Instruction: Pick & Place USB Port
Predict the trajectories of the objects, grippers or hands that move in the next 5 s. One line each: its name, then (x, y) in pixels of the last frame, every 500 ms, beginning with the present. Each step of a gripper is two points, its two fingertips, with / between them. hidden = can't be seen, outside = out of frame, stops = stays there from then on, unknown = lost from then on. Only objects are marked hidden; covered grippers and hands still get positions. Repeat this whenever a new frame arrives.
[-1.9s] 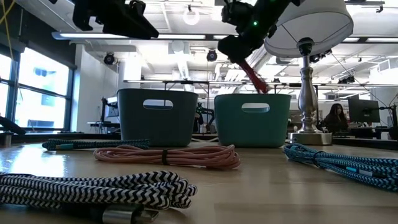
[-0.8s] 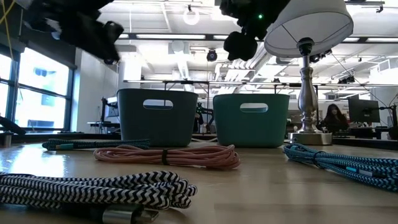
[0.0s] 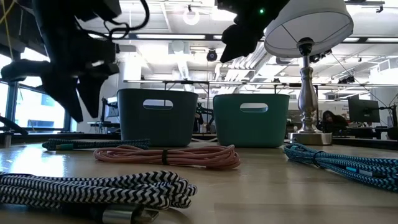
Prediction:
green braided cable bundle: (96, 144) (96, 144) (96, 144) (97, 144) (97, 140) (68, 110) hidden (133, 18) (155, 44) hidden hidden
robot's left gripper: (96, 112)/(83, 116) (95, 120)/(83, 123) (95, 120)/(83, 123) (87, 134)/(75, 137) (75, 149)/(73, 149) (51, 112)/(50, 112) outside (133, 22)/(132, 23) (144, 66)/(139, 68) (146, 68)/(138, 70) (118, 42)/(99, 36)
robot's right gripper: (221, 60)/(229, 50) (221, 55)/(228, 45) (220, 52)/(227, 42) (220, 52)/(227, 42) (220, 48)/(226, 39) (223, 47)/(229, 36) (224, 48)/(229, 37) (228, 51)/(232, 41) (228, 51)/(232, 42) (228, 51)/(232, 41) (240, 66)/(234, 61)

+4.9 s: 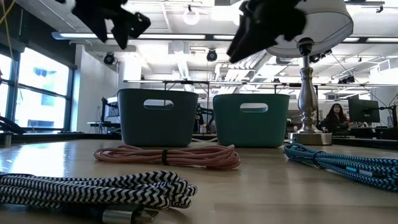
black cable bundle: hidden hidden hidden hidden hidden hidden hidden (308, 4) (261, 28) hidden hidden
robot's left gripper: (121, 48)/(105, 42) (93, 40)/(68, 33) (100, 20)/(68, 14) outside outside outside outside outside outside outside outside/(109, 10)
robot's right gripper: (230, 61)/(228, 54) (348, 68)/(321, 82) outside outside outside outside outside outside (246, 24)/(247, 24) (241, 56)/(241, 56) (248, 88)/(248, 88)

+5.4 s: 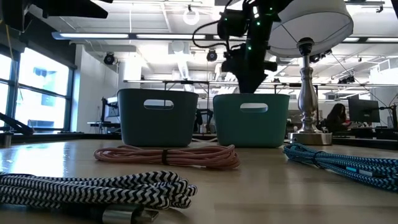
robot's left gripper: (112, 0)/(107, 14) outside outside outside outside outside outside outside outside outside outside
robot's right gripper: (243, 98)/(249, 97) (216, 61)/(222, 68) (214, 28)/(214, 40) outside/(216, 10) outside outside outside outside outside outside outside

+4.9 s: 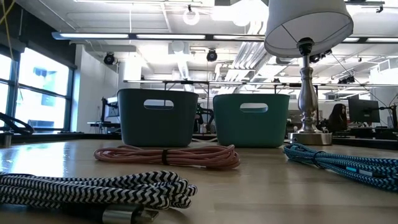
black cable bundle: hidden (97, 5) (139, 1) hidden hidden hidden hidden hidden hidden (262, 1) (260, 40)
robot's right gripper: outside outside outside outside outside outside outside outside outside outside (247, 18)/(247, 18)

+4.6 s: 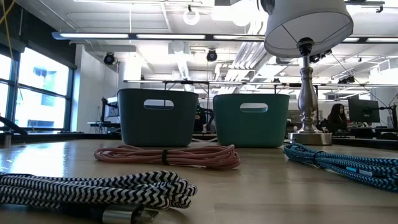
black cable bundle: (266, 2) (259, 50) hidden hidden hidden hidden hidden hidden hidden hidden hidden
robot's left gripper: outside outside outside outside (133, 5)/(121, 12) (126, 15)/(108, 20) (125, 22)/(103, 25) (125, 20)/(102, 19) (128, 26)/(105, 24) (127, 33)/(102, 32) (125, 32)/(99, 34)
robot's right gripper: outside (243, 32)/(243, 32) (234, 77)/(238, 77) (210, 47)/(216, 51) (267, 17)/(248, 26) (321, 77)/(290, 76) (374, 129)/(335, 123) (359, 117)/(322, 105) (370, 129)/(329, 118) (357, 134)/(318, 126) (358, 167)/(319, 159)

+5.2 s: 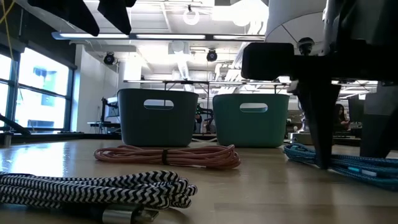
blue braided cable bundle: (349, 166) (284, 119) hidden hidden hidden hidden hidden (164, 1) hidden hidden hidden
robot's left gripper: (126, 32)/(99, 34) (148, 11)/(126, 12) outside outside outside outside outside outside (165, 31)/(164, 32) (152, 75)/(151, 76) (156, 93)/(149, 97)
robot's right gripper: (360, 188)/(323, 182) (291, 155)/(289, 154) outside outside outside outside outside outside outside outside outside

